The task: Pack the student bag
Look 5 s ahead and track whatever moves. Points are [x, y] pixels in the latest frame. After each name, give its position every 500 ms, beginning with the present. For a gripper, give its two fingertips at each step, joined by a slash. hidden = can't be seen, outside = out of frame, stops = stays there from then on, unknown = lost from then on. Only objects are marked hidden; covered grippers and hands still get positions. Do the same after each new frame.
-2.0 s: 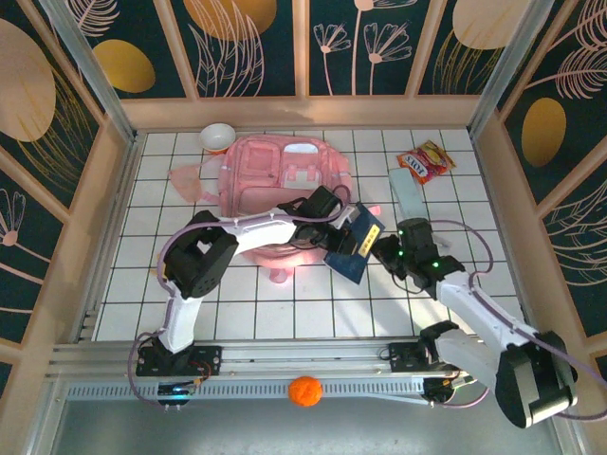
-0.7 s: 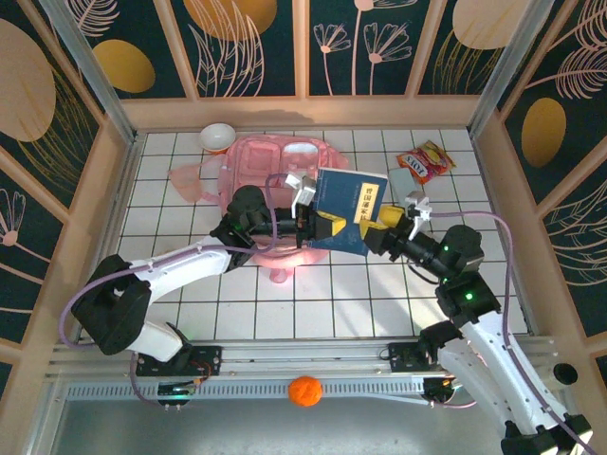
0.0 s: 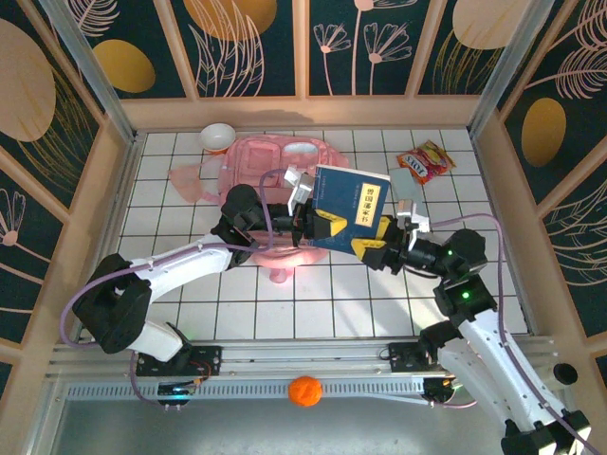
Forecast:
dark blue book: [349, 209] [354, 208] [344, 228] [330, 242] [321, 248] [324, 243] [332, 240] [348, 233] [369, 224] [391, 214] [389, 214]
robot's left gripper: [346, 218]/[346, 221] [332, 203]/[337, 226] [299, 210]/[309, 242] [301, 228]/[305, 257] [304, 247]/[304, 249] [299, 242]/[299, 244] [303, 244]/[303, 247] [285, 189]/[296, 220] [271, 194]/[272, 220] [266, 206]/[265, 231] [267, 211]/[266, 237]
robot's right gripper: [352, 240]/[356, 226] [362, 227]/[363, 225] [366, 242]/[367, 240] [350, 254]/[350, 251] [351, 248]/[355, 230] [361, 251]/[368, 229] [348, 251]/[348, 247] [367, 239]/[368, 236] [395, 224]/[397, 224] stops

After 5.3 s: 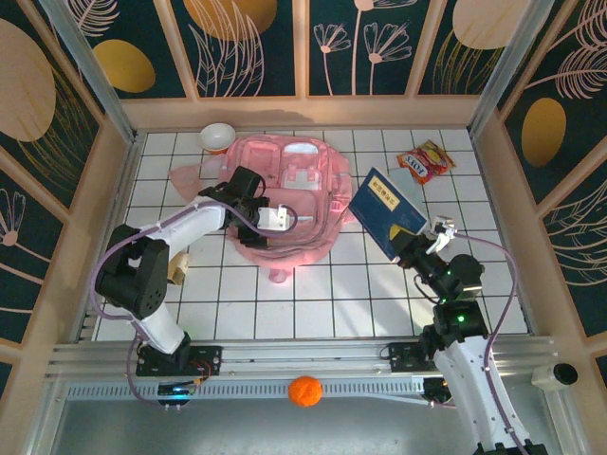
dark blue book: [388, 214] [389, 213] [395, 209] [387, 214] [373, 223] [348, 221] [329, 210] [320, 206] [317, 210] hidden hidden
pink backpack: [285, 200] [287, 199] [296, 206] [302, 208] [305, 207] [306, 210] [307, 212] [307, 212] [307, 212] [304, 210] [300, 206]
robot's left gripper: [268, 215]/[266, 241] [267, 215]/[267, 226] [282, 197]/[282, 197] [292, 188]/[292, 188] [293, 176]/[294, 177] [292, 177]/[292, 177] [294, 181]/[294, 181] [297, 179]/[297, 179] [296, 178]/[296, 178] [295, 182]/[296, 182] [295, 187]/[295, 187]
robot's right gripper: [393, 227]/[394, 226] [393, 226]/[394, 226] [398, 222]/[400, 223] [406, 227]/[407, 228] [392, 225]/[393, 227] [358, 226]/[358, 228] [334, 224]/[334, 226] [318, 210]/[318, 212] [314, 215]/[316, 229] [312, 220]/[315, 238] [331, 221]/[336, 236]

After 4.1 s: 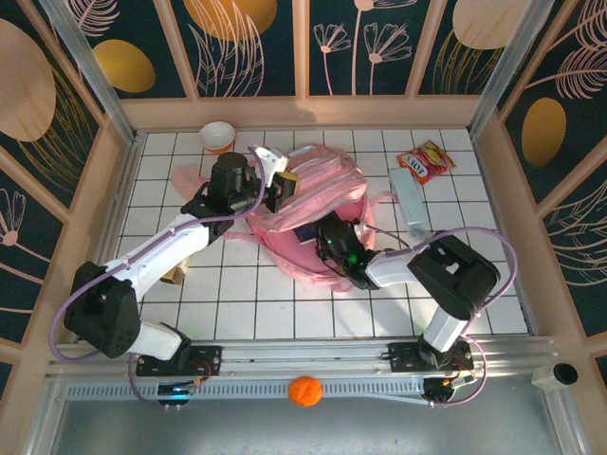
pink backpack: [307, 212] [303, 209] [299, 205] [296, 204] [295, 204] [295, 204] [295, 203] [302, 186] [310, 183] stops
robot's left gripper: [296, 179]/[296, 179] [295, 182]/[296, 182] [293, 197]/[293, 197] [306, 243]/[306, 243] [277, 186]/[296, 202] [220, 214]/[244, 209] [218, 220]/[239, 210] [229, 209]/[248, 207] [250, 214]/[265, 219] [256, 216]/[269, 219] [266, 208]/[266, 208]
robot's right gripper: [315, 217]/[317, 233] [316, 223]/[319, 240] [336, 215]/[343, 229] [354, 205]/[367, 215] [326, 217]/[343, 206] [308, 261]/[311, 239] [304, 267]/[303, 253] [320, 215]/[320, 214] [335, 197]/[335, 196] stops

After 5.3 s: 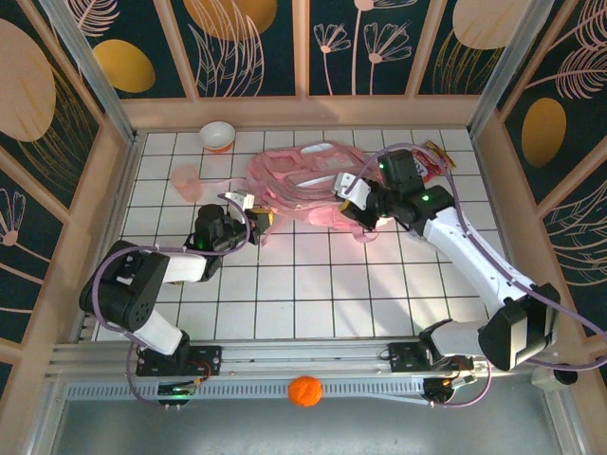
pink backpack: [313, 184] [303, 183] [296, 183] [295, 186] stops
robot's left gripper: [271, 213]/[271, 213] [277, 218]/[277, 218] [286, 223]/[287, 223] [293, 226]/[293, 226] [283, 247]/[283, 247] [287, 255]/[287, 255] [306, 251]/[308, 253] [293, 227]/[302, 246] [282, 219]/[288, 242] [285, 232]/[286, 236] [289, 221]/[289, 221]
robot's right gripper: [341, 207]/[341, 206] [331, 206]/[331, 206] [318, 210]/[319, 209] [307, 221]/[315, 210] [332, 222]/[349, 227] [330, 233]/[342, 241] [325, 231]/[336, 239] [326, 211]/[342, 219] [341, 218]/[357, 224] [336, 218]/[352, 224] [318, 228]/[331, 232]

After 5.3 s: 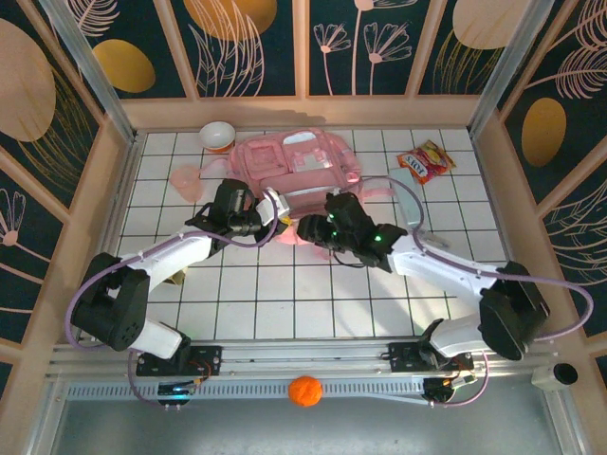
pink backpack: [295, 186] [296, 186] [296, 186] [295, 186] [295, 186] [294, 189] [292, 201] [291, 204] stops
robot's left gripper: [290, 221]/[290, 221] [289, 221]/[289, 221] [290, 222]/[290, 222] [290, 222]/[290, 222] [289, 221]/[289, 222] [288, 223]/[288, 223] [267, 224]/[274, 244] [291, 246]/[292, 256] [287, 244]/[287, 244] [279, 245]/[279, 246] [274, 246]/[274, 246]
robot's right gripper: [301, 228]/[314, 232] [300, 223]/[308, 226] [308, 226]/[316, 228] [307, 226]/[316, 226] [311, 228]/[313, 227] [329, 231]/[330, 231] [308, 255]/[308, 255] [302, 259]/[302, 259] [316, 252]/[316, 252] [319, 254]/[319, 254] [329, 253]/[330, 253]

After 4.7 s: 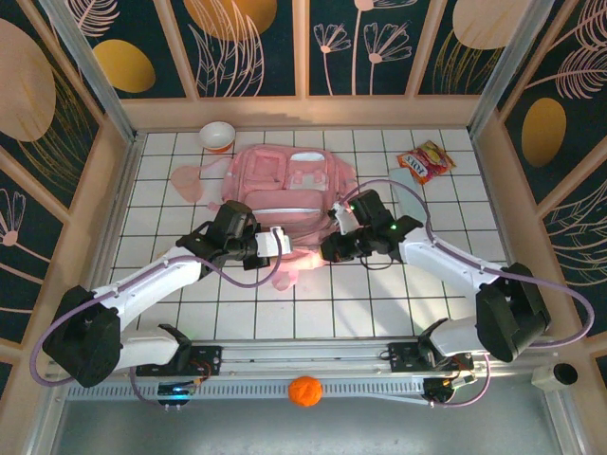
pink backpack: [288, 205] [290, 206] [290, 207] [289, 209] [288, 211] [289, 211] [289, 211] [288, 214] [289, 220] stops
robot's left gripper: [278, 246]/[278, 246] [265, 243]/[266, 246] [272, 227]/[278, 252] [285, 247]/[287, 266] [286, 255]/[287, 256] [285, 256]/[286, 257] [287, 254]/[287, 255] [289, 255]/[289, 256] [299, 252]/[300, 260] [303, 236]/[306, 248] [275, 225]/[279, 246]
robot's right gripper: [322, 254]/[322, 254] [323, 255]/[324, 255] [303, 266]/[303, 266] [299, 266]/[299, 266] [322, 253]/[322, 253] [340, 244]/[340, 244] [346, 229]/[346, 229] [357, 220]/[366, 223] [327, 238]/[336, 243] stops

